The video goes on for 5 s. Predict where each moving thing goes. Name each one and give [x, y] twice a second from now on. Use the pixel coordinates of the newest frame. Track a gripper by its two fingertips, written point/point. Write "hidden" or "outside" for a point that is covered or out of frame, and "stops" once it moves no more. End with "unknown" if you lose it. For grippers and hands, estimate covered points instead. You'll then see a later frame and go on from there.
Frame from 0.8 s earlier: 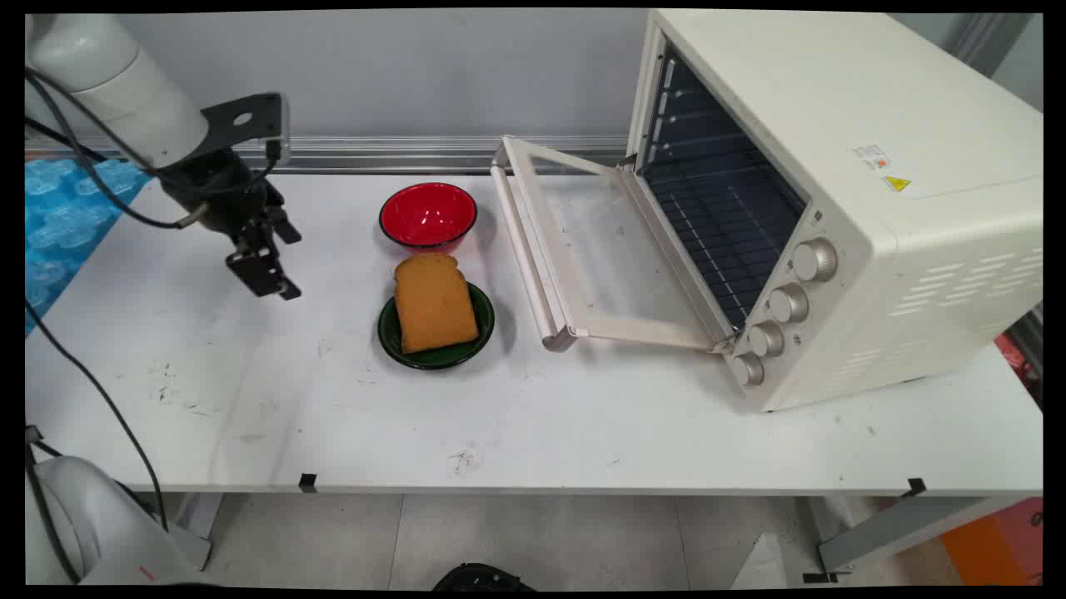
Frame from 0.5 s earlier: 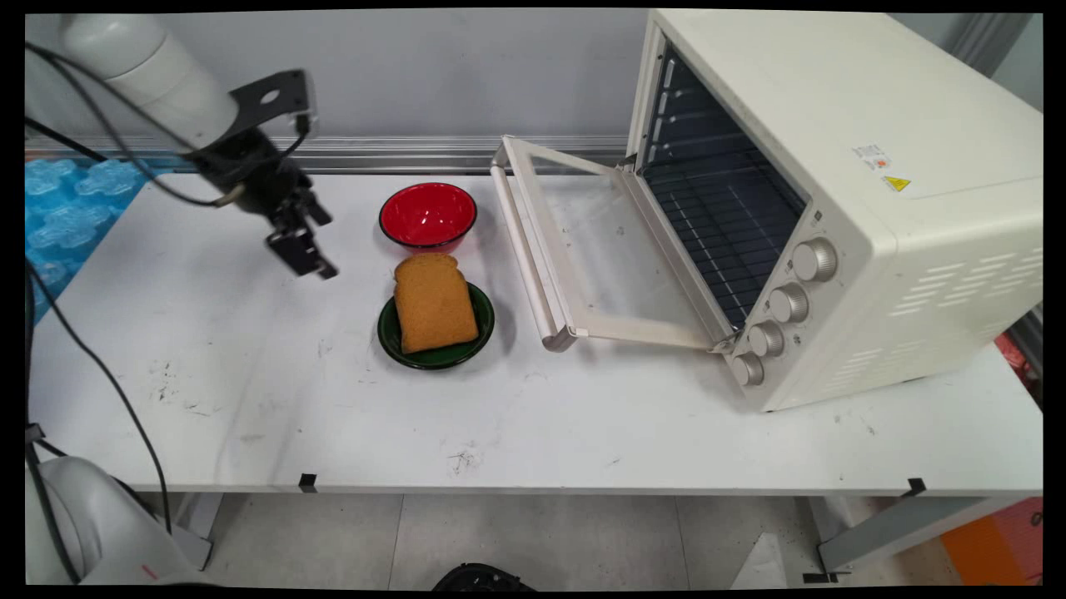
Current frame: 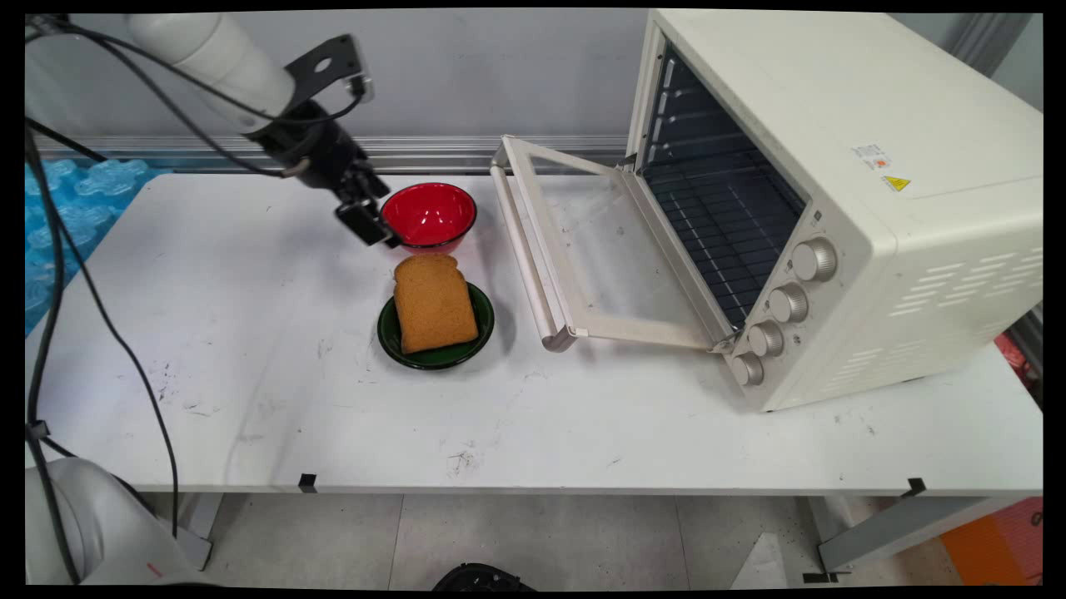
toaster oven door: [600, 246] [600, 246] [600, 246] [600, 246] [600, 246] [600, 246] [600, 245] [604, 241] [612, 230] [625, 217] [644, 202]
black robot gripper: [396, 243]/[385, 193] [441, 228]/[433, 203] [465, 233]/[459, 222] [480, 245]/[475, 237] [494, 256]/[489, 247] [506, 259]/[502, 251] [515, 258]/[511, 249] [524, 251]/[519, 241] [536, 234]/[531, 224] [556, 213]/[551, 204] [583, 189]/[578, 180]

